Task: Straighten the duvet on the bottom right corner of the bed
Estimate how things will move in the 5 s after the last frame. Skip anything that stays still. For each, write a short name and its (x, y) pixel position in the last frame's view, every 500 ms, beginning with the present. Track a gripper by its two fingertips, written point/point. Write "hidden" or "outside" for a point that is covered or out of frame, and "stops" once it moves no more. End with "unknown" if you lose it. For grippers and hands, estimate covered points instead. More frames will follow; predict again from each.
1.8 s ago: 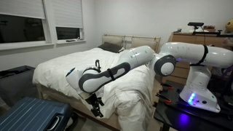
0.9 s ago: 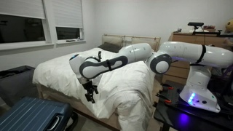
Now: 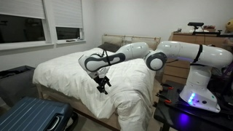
gripper: (110, 87)/(107, 94) (112, 87)/(109, 94) (108, 86)/(105, 93) (111, 87)/(109, 94) (117, 87)/(115, 93) (117, 87)/(114, 93) (115, 88)/(113, 94) (108, 91)/(106, 98) (114, 96)/(113, 102) (120, 100)/(120, 102) (123, 110)/(123, 110)

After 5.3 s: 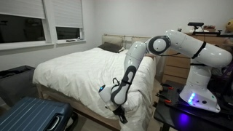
gripper: (126, 122)/(126, 122) outside (110, 124)/(110, 124) (107, 104)/(107, 104) (124, 93)/(124, 93) (136, 83)/(135, 86) (134, 82)/(134, 88) (135, 85)/(136, 92) (133, 89)/(134, 96) (131, 92)/(131, 99) (130, 94)/(130, 101)

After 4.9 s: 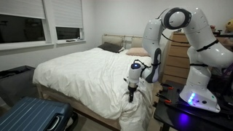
gripper: (130, 94)/(130, 102) (130, 96)/(130, 100) (133, 103)/(133, 103) (134, 104)/(134, 104) (134, 107)/(134, 108) (138, 109)/(139, 109) (139, 108)/(139, 109) (141, 106)/(141, 107) (139, 106)/(140, 106) (138, 107)/(138, 107) (134, 129)/outside

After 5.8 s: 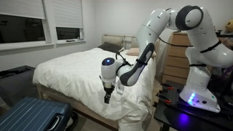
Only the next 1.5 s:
gripper: (110, 93)/(108, 103) (111, 76)/(105, 83) (117, 65)/(110, 70) (120, 63)/(113, 67)

